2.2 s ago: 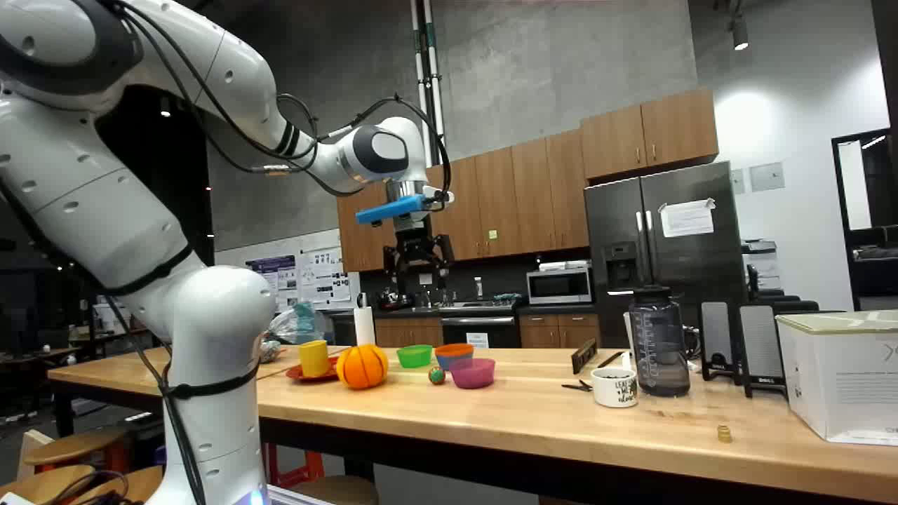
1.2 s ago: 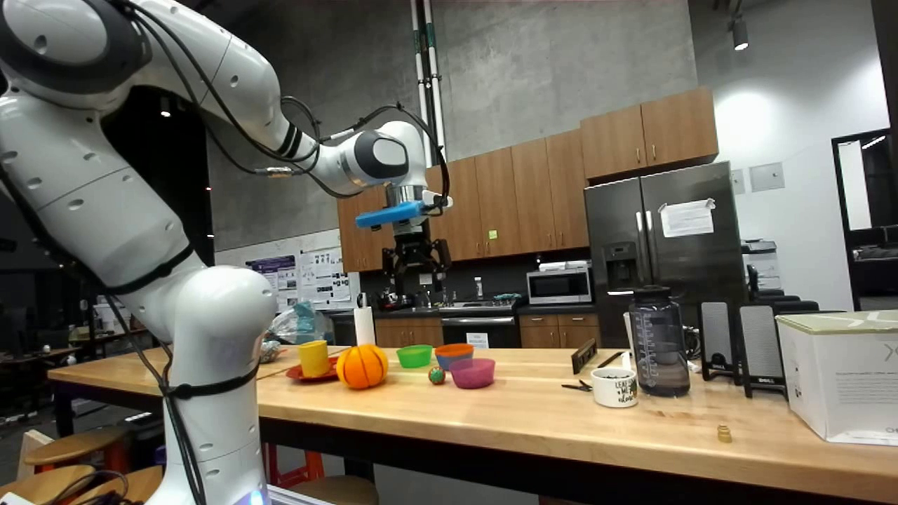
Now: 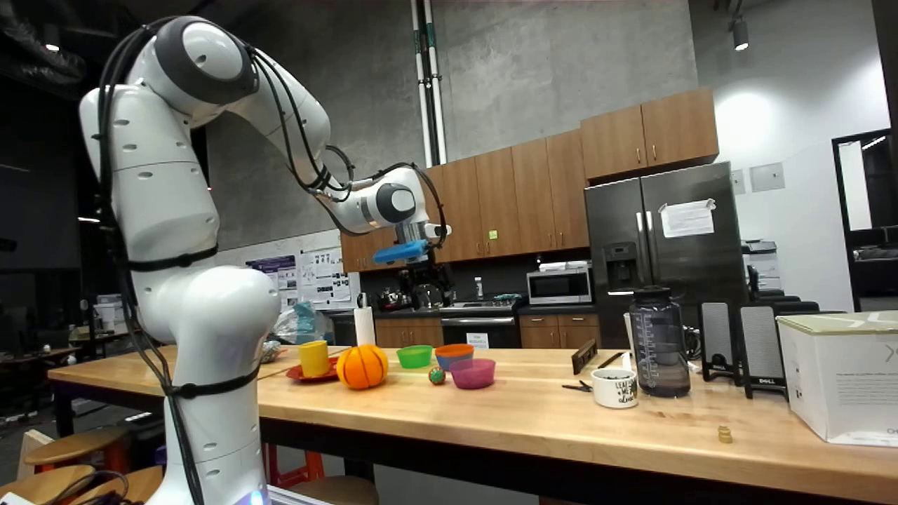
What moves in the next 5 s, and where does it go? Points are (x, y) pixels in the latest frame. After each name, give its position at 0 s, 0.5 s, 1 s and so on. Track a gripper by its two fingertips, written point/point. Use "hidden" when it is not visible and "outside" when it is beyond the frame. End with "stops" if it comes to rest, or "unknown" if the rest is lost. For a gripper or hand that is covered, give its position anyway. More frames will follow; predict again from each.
gripper: (447, 308)/(419, 311) (454, 309)/(427, 312) (458, 311)/(431, 313) (458, 311)/(431, 313) (458, 311)/(431, 314) (459, 321)/(433, 323) (464, 334)/(439, 335) (469, 342)/(445, 343) (471, 349)/(448, 349) stops

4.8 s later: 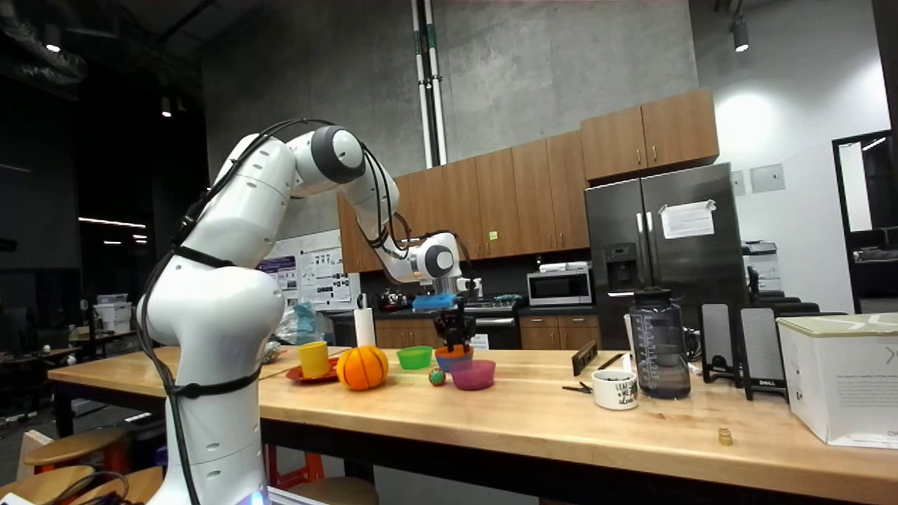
orange bowl: (455, 356) (449, 356) (445, 356) (441, 349) (441, 340) (450, 335) (467, 335) (477, 342) (477, 353) (470, 360) (457, 361)
blue bowl: (455, 361) (449, 361) (445, 360) (442, 359) (442, 359) (442, 359) (442, 359) (442, 359) (442, 359) (438, 359) (429, 359)
gripper: (467, 352)/(452, 351) (465, 353)/(458, 352) (462, 351)/(461, 351) (453, 341)/(453, 341) (455, 333)/(454, 332) (463, 327)/(463, 327) (481, 326)/(480, 326) (490, 333)/(490, 333) (489, 346)/(489, 346) (486, 353)/(485, 353) (473, 355)/(472, 355)

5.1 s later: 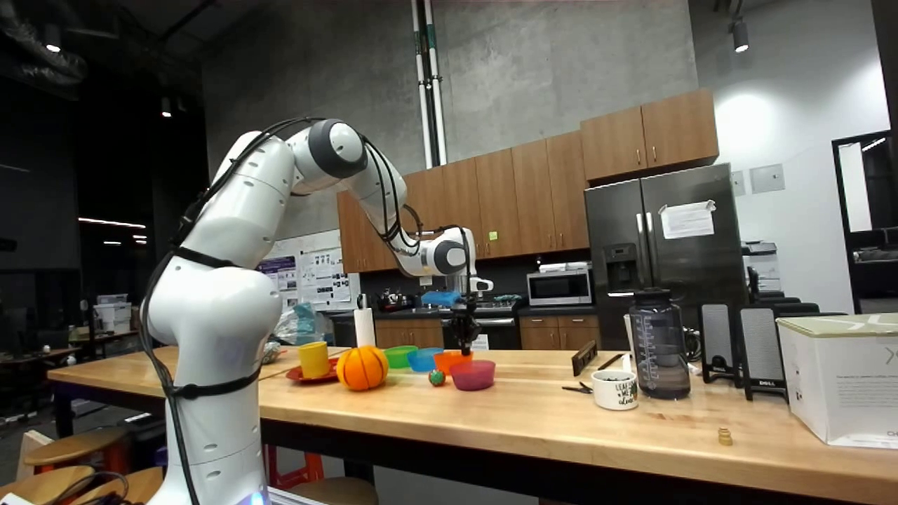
gripper: (468, 355)/(467, 355) (462, 355)/(462, 355) (472, 357)/(465, 355) (489, 345)/(471, 342) (500, 336)/(480, 333) (500, 341)/(479, 339) (497, 358)/(473, 355) (494, 371)/(472, 368) (484, 380)/(476, 379) (479, 369)/(478, 369) (481, 355)/(480, 355)

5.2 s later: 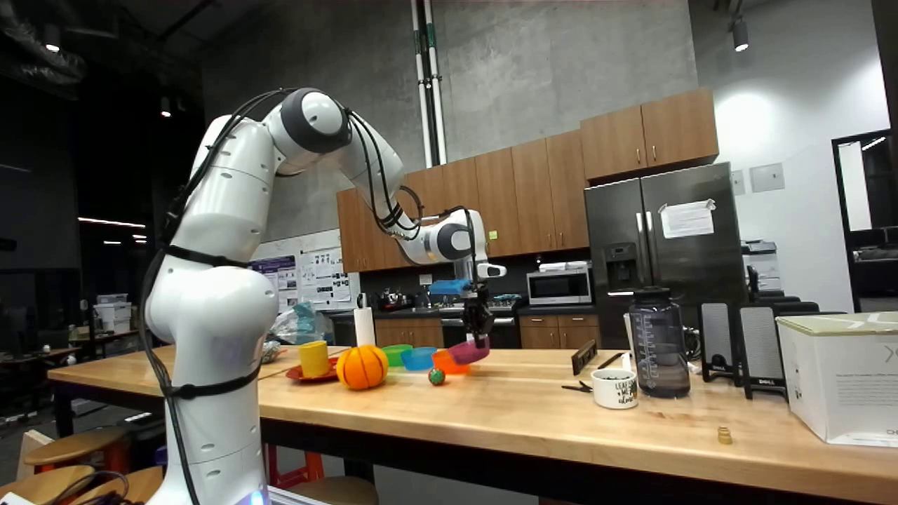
purple bowl: (469, 351) (470, 338) (468, 332) stops
gripper: (481, 349)/(481, 349) (482, 335)/(481, 335) (481, 327)/(480, 327) (478, 315)/(477, 315) (473, 313)/(473, 314) stops

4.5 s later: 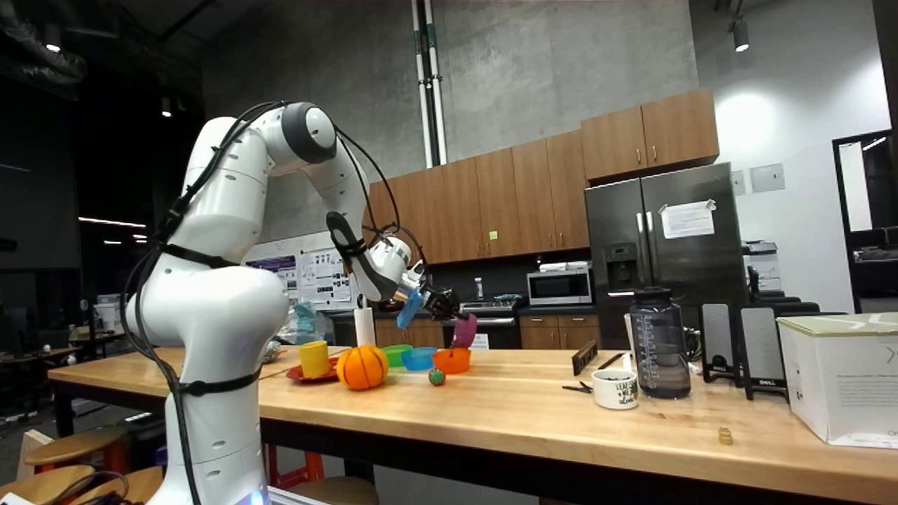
purple bowl: (464, 331) (464, 330) (463, 330) (462, 330) (451, 326) (438, 323) (427, 321) stops
gripper: (469, 316)/(469, 317) (470, 314)/(469, 315) (470, 316)/(470, 317) (468, 317)/(467, 317) (460, 313)/(460, 313) (445, 311)/(445, 312) (435, 311)/(434, 311) stops

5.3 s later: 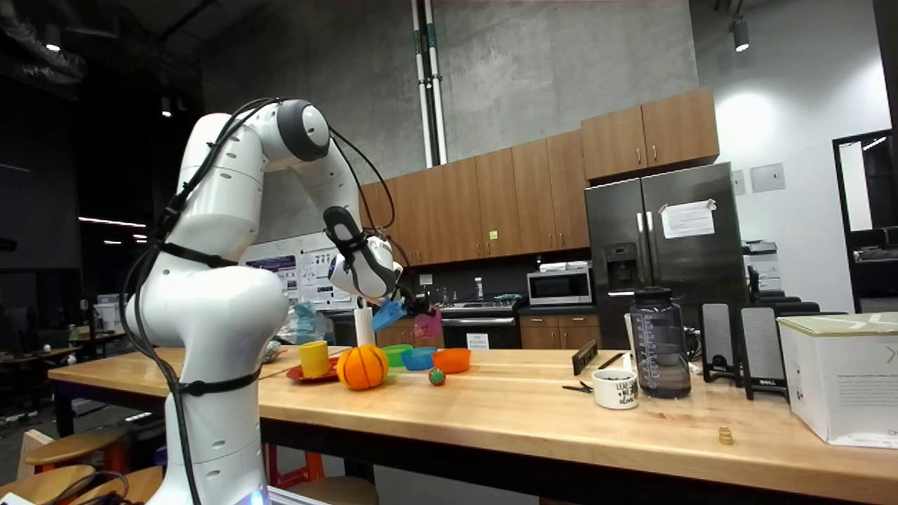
purple bowl: (428, 321) (428, 322) (429, 323) (429, 324) (427, 325) (424, 328) (423, 323) (414, 316) (403, 312) stops
gripper: (435, 313)/(435, 313) (438, 314)/(437, 314) (438, 314)/(438, 315) (436, 314)/(436, 315) (434, 314)/(434, 315) (432, 318)/(431, 318) (432, 311)/(431, 312) (426, 303)/(425, 304) (413, 301)/(413, 301) (408, 303)/(407, 303) (407, 307)/(407, 307)

